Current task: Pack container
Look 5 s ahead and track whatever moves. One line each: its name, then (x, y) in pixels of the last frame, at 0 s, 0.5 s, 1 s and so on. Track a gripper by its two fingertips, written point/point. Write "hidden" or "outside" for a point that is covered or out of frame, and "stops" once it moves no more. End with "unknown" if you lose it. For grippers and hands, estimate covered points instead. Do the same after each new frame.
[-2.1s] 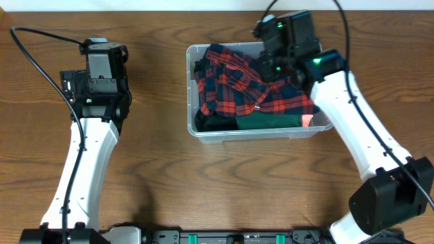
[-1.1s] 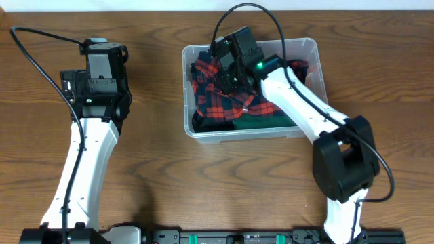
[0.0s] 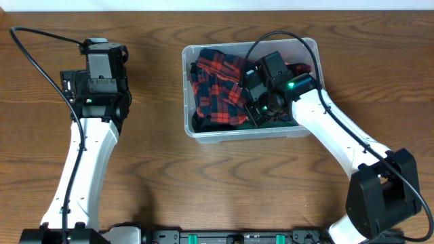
robot's right gripper: (248, 113)/(248, 113) (262, 91)/(262, 91) (280, 95)/(280, 95) (275, 63)/(275, 63) (227, 41)/(227, 41) (218, 64)/(218, 64) (215, 47)/(215, 47) (210, 65)/(210, 65) (211, 57)/(211, 57) (285, 67)/(311, 50) (344, 164)/(401, 133)

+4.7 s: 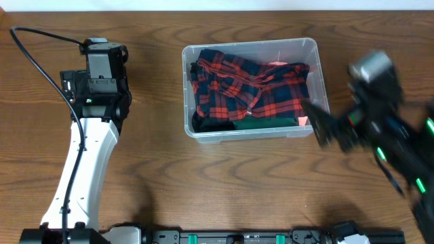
robot's left gripper: (65, 78)/(105, 75) (65, 78)/(105, 75) (65, 78)/(105, 75) (65, 78)/(105, 75) (65, 78)/(105, 75) (65, 78)/(105, 75) (65, 78)/(105, 75) (65, 78)/(105, 75) (65, 78)/(105, 75) (65, 78)/(105, 75) (63, 94)/(103, 89)
robot's right gripper: (304, 99)/(348, 71) (350, 185)/(407, 154) (343, 201)/(394, 174) (325, 165)/(374, 143) (312, 136)/(358, 122) (309, 136)/(351, 125) (313, 134)/(355, 127) (310, 139)/(349, 131) stops

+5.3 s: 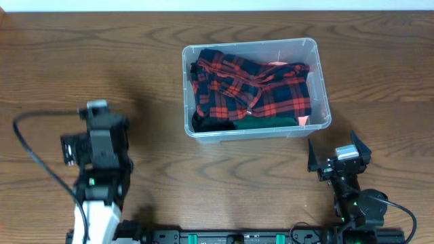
robot's left gripper: (65, 137)/(104, 129) (68, 170)/(106, 159) (103, 137)/(141, 132) (118, 140)/(154, 140) (113, 138)/(150, 137) stops

